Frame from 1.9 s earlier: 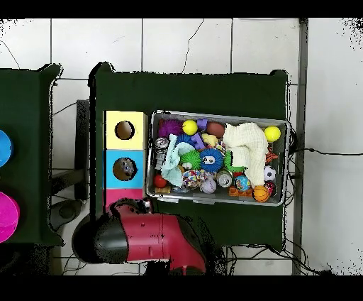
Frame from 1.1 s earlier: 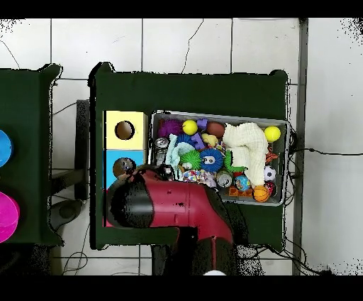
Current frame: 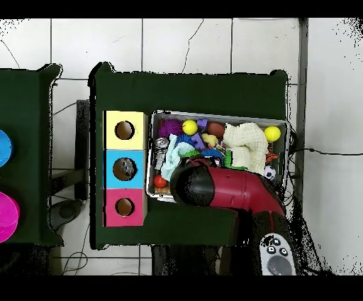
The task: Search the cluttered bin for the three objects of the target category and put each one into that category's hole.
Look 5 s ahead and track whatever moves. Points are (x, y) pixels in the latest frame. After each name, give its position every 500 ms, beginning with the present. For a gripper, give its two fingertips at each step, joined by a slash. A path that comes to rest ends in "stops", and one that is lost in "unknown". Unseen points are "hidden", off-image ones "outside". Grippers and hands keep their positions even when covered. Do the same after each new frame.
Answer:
crumpled multicolored paper: hidden hidden hidden hidden (195, 180) (194, 182) (192, 183) (191, 181) (186, 174) (179, 172) (161, 172)
gripper: (199, 158)/(211, 157) (196, 158)/(208, 157) (190, 161)/(201, 160) (187, 168)/(198, 166) (194, 180)/(205, 178) (193, 191)/(204, 190) (189, 190)/(200, 189) (189, 185)/(189, 185) (187, 180)/(187, 180) (178, 175)/(178, 175) (161, 182)/(161, 182)

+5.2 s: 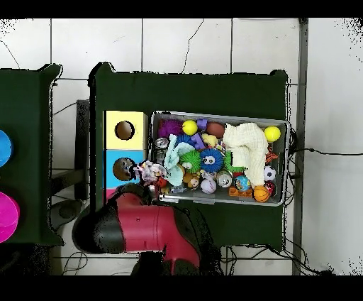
crumpled multicolored paper: (151, 172) (130, 157) (124, 138) (122, 131) (126, 131) stops
gripper: (148, 178)/(148, 178) (130, 161)/(130, 161) (122, 144)/(122, 144) (122, 137)/(122, 137) (127, 139)/(127, 139) (130, 138)/(130, 138) (130, 138)/(130, 138) (130, 136)/(130, 136) (126, 129)/(126, 129) stops

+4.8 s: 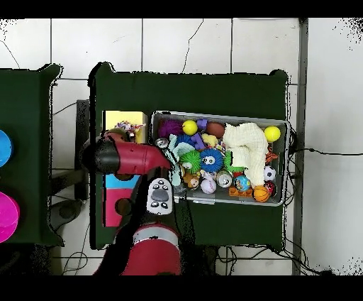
crumpled multicolored paper: (127, 130) (128, 130) (129, 130) (129, 130) (129, 129) (129, 129) (129, 129) (127, 128) (123, 126) (121, 126) (119, 126)
gripper: (124, 129)/(124, 129) (127, 132)/(127, 132) (128, 132)/(128, 132) (129, 132)/(129, 132) (125, 129)/(133, 129) (125, 129)/(133, 129) (129, 130)/(129, 130) (127, 131)/(127, 131) (119, 129)/(129, 129) stops

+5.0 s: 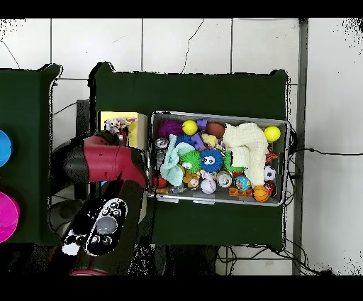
crumpled multicolored paper: (119, 126) (118, 126) (120, 125) (122, 120) (122, 118) (125, 125) (128, 131) (126, 135) (126, 131) stops
gripper: (116, 130)/(126, 130) (116, 130)/(126, 130) (118, 131)/(125, 130) (124, 124)/(124, 124) (123, 120)/(123, 120) (126, 130)/(126, 130) (128, 138)/(128, 138) (126, 141)/(126, 141) (120, 142)/(130, 142) (119, 142)/(130, 142) (113, 138)/(125, 139)

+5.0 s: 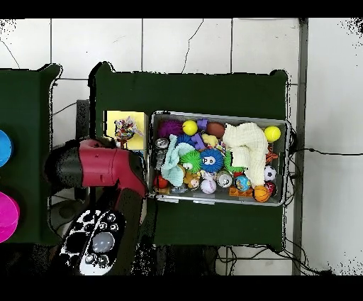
gripper: (113, 138)/(125, 139) (108, 138)/(109, 138) (110, 132)/(110, 132) (119, 120)/(119, 120) (126, 121)/(126, 121) (130, 122)/(130, 122) (131, 135)/(131, 135) (130, 135)/(130, 135) (128, 135)/(128, 135) (127, 134)/(127, 134) (124, 134)/(124, 134)

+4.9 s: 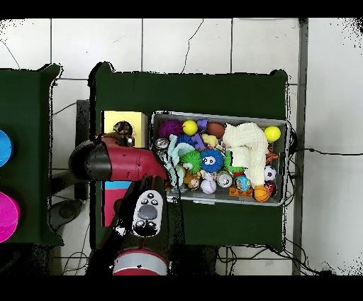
gripper: (124, 133)/(124, 133) (119, 134)/(119, 134) (115, 133)/(115, 133) (126, 133)/(126, 133) (141, 135)/(141, 135) (161, 152)/(161, 152) (175, 162)/(175, 162) (194, 151)/(194, 151) (196, 152)/(207, 153) (210, 158)/(221, 160) (212, 165)/(222, 166)

